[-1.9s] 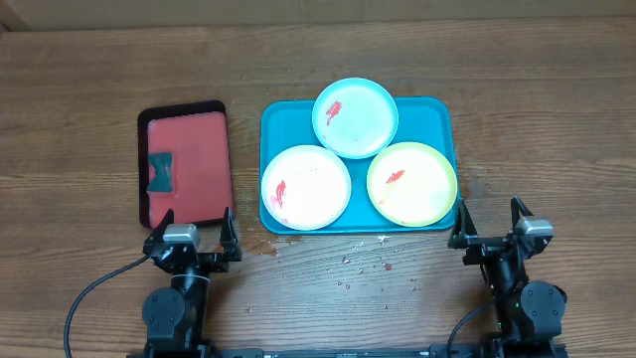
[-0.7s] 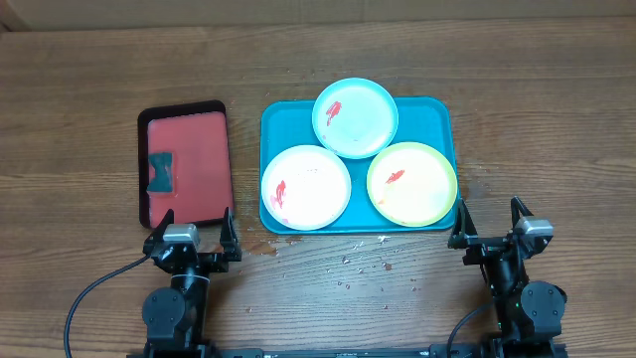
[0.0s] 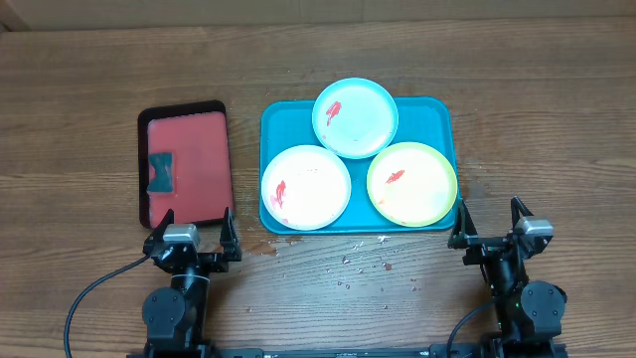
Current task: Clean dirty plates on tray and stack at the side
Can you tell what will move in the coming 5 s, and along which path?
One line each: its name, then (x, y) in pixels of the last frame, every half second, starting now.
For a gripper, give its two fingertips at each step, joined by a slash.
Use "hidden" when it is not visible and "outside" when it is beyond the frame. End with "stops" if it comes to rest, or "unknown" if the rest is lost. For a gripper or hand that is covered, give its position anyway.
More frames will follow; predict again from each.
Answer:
robot's left gripper: (174, 211)/(226, 209) (174, 211)/(226, 209) (180, 196)/(232, 202) (119, 171)/(198, 179) (158, 124)/(222, 136) (151, 136)/(208, 123) (120, 154)/(167, 123) (134, 166)/(181, 150) (148, 173)/(190, 163) (156, 178)/(195, 170) (170, 177)/(175, 176)
robot's right gripper: (461, 200)/(511, 199) (461, 200)/(511, 199) (452, 201)/(500, 192) (475, 200)/(532, 183) (491, 149)/(555, 143) (436, 102)/(483, 99) (461, 102)/(514, 116) (453, 109)/(505, 123) stops

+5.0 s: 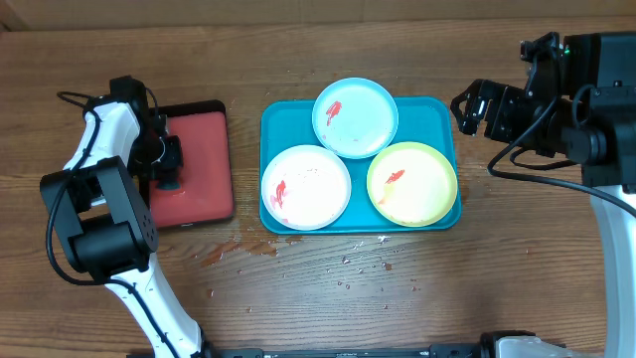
dark green sponge: (167, 173) (161, 148) (178, 154) (194, 162) (181, 147) (164, 127) (171, 145) (178, 153) (166, 123) (167, 117) (184, 129)
robot's left gripper: (170, 177)/(175, 176) (167, 150)/(167, 149) (185, 163)/(197, 159) (182, 169)/(207, 162) (199, 169)/(199, 169) (169, 129)/(169, 129) (180, 166)/(181, 166) (175, 145)/(175, 145) (170, 134)/(171, 134) (170, 116)/(171, 116) (195, 142)/(195, 142)
robot's right gripper: (453, 106)/(505, 120) (454, 104)/(505, 119) (454, 104)/(505, 119) (453, 107)/(505, 121) (453, 108)/(505, 122) (453, 107)/(505, 121) (448, 107)/(499, 122) (442, 109)/(491, 124) (411, 113)/(458, 123) (347, 135)/(378, 140) (349, 161)/(365, 164)

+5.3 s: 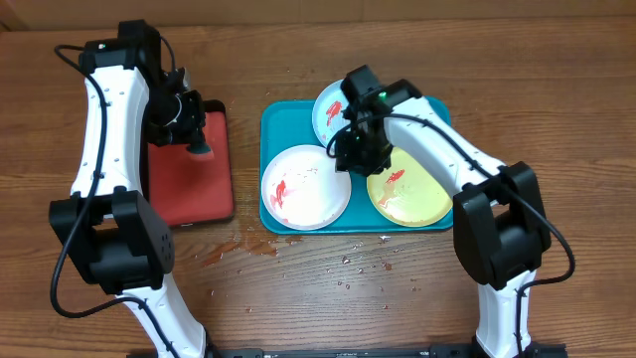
dark green sponge: (197, 138) (203, 137) (218, 141) (271, 168) (298, 180) (293, 176) (284, 163) (301, 165) (289, 160) (272, 135) (248, 126)
white plate: (306, 187) (306, 187) (307, 187) (306, 181) (306, 177) (306, 176) (306, 175) (307, 175) (308, 175) (313, 165) (314, 153)
light blue plate: (355, 117) (355, 117) (355, 117) (358, 114) (362, 112) stops
robot's left gripper: (203, 139)/(203, 139) (207, 137)/(208, 137) (223, 143)/(223, 143) (279, 169)/(279, 169) (312, 181)/(312, 181) (280, 183)/(280, 183) (286, 149)/(286, 149) (303, 171)/(303, 171) (279, 174)/(279, 174) (289, 131)/(289, 131) (221, 126)/(222, 126)
robot's right gripper: (338, 170)/(356, 172) (344, 179)/(357, 179) (347, 177)/(350, 177) (346, 173)/(349, 173) (349, 173)/(351, 174) (350, 176)/(350, 176) (350, 176)/(351, 176) (350, 176)/(351, 176) (351, 177)/(351, 177) (357, 171)/(357, 171) (365, 126)/(365, 126)

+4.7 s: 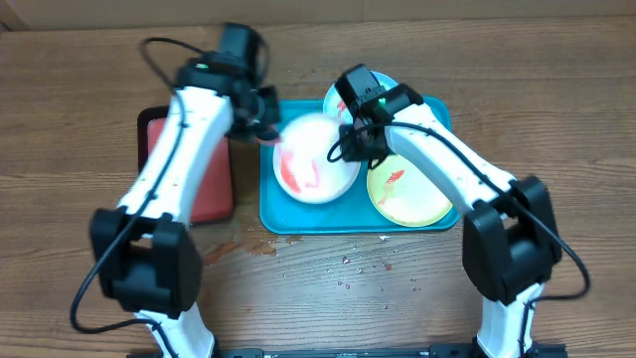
dark green sponge: (266, 124) (235, 128) (239, 132) (258, 135) (267, 144) (274, 157) (281, 170) (263, 169) (228, 160) (194, 150) (196, 151)
white plate: (316, 158) (313, 149) (309, 153) (308, 168) (309, 176) (310, 177) (310, 178) (313, 168) (319, 152) (324, 136) (328, 133)
robot's left gripper: (261, 123)/(261, 123) (221, 127)/(221, 127) (242, 130)/(242, 130) (264, 133)/(264, 133) (290, 149)/(290, 149) (313, 179)/(313, 179) (273, 180)/(273, 180) (273, 154)/(273, 154) (205, 120)/(205, 120) (188, 152)/(188, 152) (186, 151)/(192, 148)
robot's right gripper: (361, 148)/(361, 148) (363, 126)/(363, 126) (344, 146)/(344, 146) (355, 165)/(355, 165) (354, 178)/(354, 178) (356, 176)/(357, 176) (356, 176)/(356, 176) (358, 177)/(358, 177) (357, 147)/(357, 147) (362, 119)/(362, 119) (361, 113)/(361, 113)

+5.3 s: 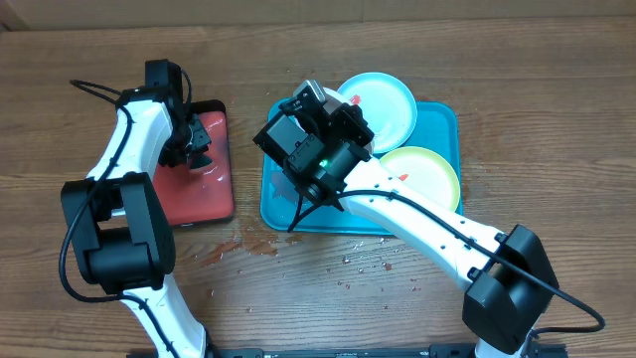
white plate: (331, 130) (330, 132) (328, 136) (403, 103) (493, 88) (534, 114) (520, 119) stops
light blue plate: (374, 112) (374, 112) (374, 112) (374, 112) (374, 112) (374, 112) (374, 112) (370, 111) (366, 110) (363, 108) (346, 128)
robot's left gripper: (183, 158)/(197, 151) (161, 131)/(202, 110) (162, 133)/(204, 110) (162, 133)/(204, 110) (162, 133)/(204, 110) (162, 133)/(204, 110) (165, 129)/(207, 106) (172, 134)/(213, 110) (172, 137)/(214, 113) (173, 138)/(214, 114) (212, 129)/(244, 120)
robot's right gripper: (361, 113)/(361, 113) (364, 103)/(364, 103) (358, 117)/(358, 117) (440, 93)/(441, 93) (581, 120)/(581, 120) (565, 143)/(567, 145) (530, 126)/(535, 134) (423, 100)/(443, 111) (409, 110)/(427, 120) (399, 122)/(400, 122) (379, 151)/(379, 151)

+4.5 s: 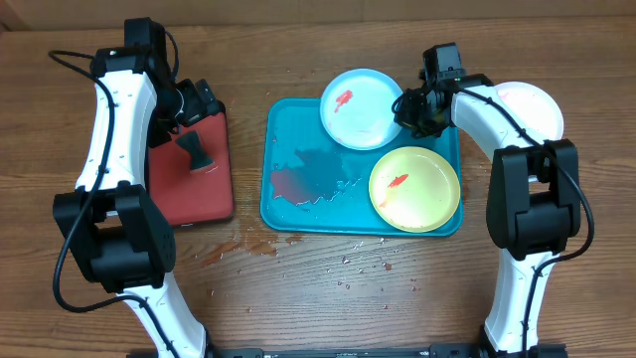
dark green sponge: (196, 151) (196, 151) (196, 151) (192, 152) (184, 154) (176, 156) stops
light blue plate: (363, 108) (346, 128) (328, 147) (317, 160) (315, 163) stops
black tray of red liquid: (186, 164) (186, 164) (186, 164) (183, 165) (174, 166) (166, 167) stops
robot's left gripper: (173, 138)/(214, 114) (212, 129)/(244, 120) (246, 135)/(277, 132) (199, 153)/(232, 140) (193, 165)/(224, 152) (182, 165)/(213, 151) (169, 150)/(198, 134) (159, 166)/(184, 151) (164, 165)/(185, 151) (173, 169)/(176, 167) (162, 141)/(162, 141)
robot's right gripper: (399, 122)/(400, 122) (379, 151)/(379, 151) (360, 156)/(361, 156) (358, 155)/(358, 155) (354, 159)/(354, 159) stops

